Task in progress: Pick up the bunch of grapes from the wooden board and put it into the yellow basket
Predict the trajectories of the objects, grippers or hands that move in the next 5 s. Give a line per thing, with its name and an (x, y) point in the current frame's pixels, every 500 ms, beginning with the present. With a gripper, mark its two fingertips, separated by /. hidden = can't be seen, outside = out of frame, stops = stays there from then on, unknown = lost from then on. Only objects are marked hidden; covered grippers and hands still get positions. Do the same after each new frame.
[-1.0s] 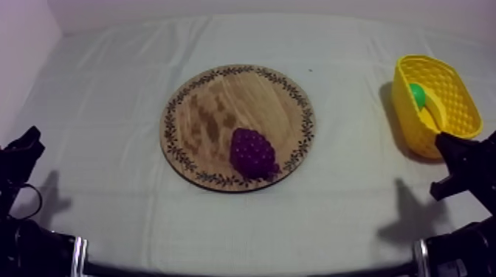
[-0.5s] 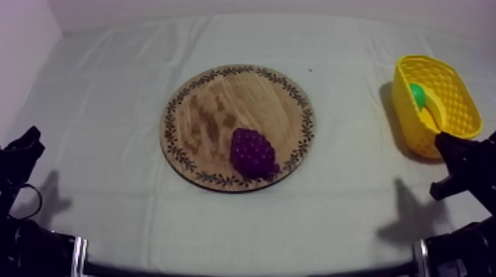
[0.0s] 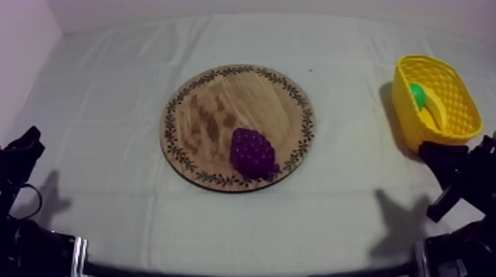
purple grape bunch: (253, 155) (253, 155) (253, 155) (253, 155) (253, 155) (253, 155) (253, 155) (253, 155) (254, 154) (254, 154) (261, 141)
robot's right gripper: (426, 149)/(426, 149) (416, 140)/(416, 140) (382, 93)/(382, 93) (289, 66)/(289, 66) (256, 75)/(270, 67) (242, 84)/(289, 59) (240, 129)/(288, 97) (242, 153)/(285, 122) (238, 160)/(279, 129) (243, 160)/(274, 137) (240, 148)/(271, 125)

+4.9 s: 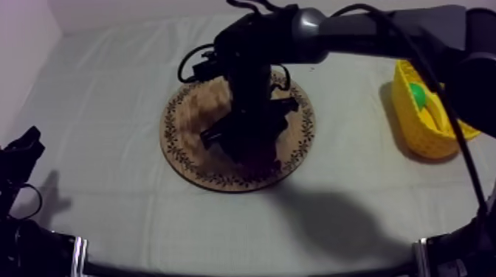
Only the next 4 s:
purple grape bunch: (255, 153) (285, 94) (315, 35) (389, 48) (463, 62) (444, 94) (432, 115) (432, 119) (432, 121)
robot's right gripper: (242, 154)/(271, 132) (233, 93)/(269, 71) (293, 42)/(329, 28) (399, 26)/(430, 23) (446, 58)/(473, 57) (424, 91)/(453, 89) (423, 88)/(458, 85) (457, 81)/(469, 80) (457, 102)/(458, 102)

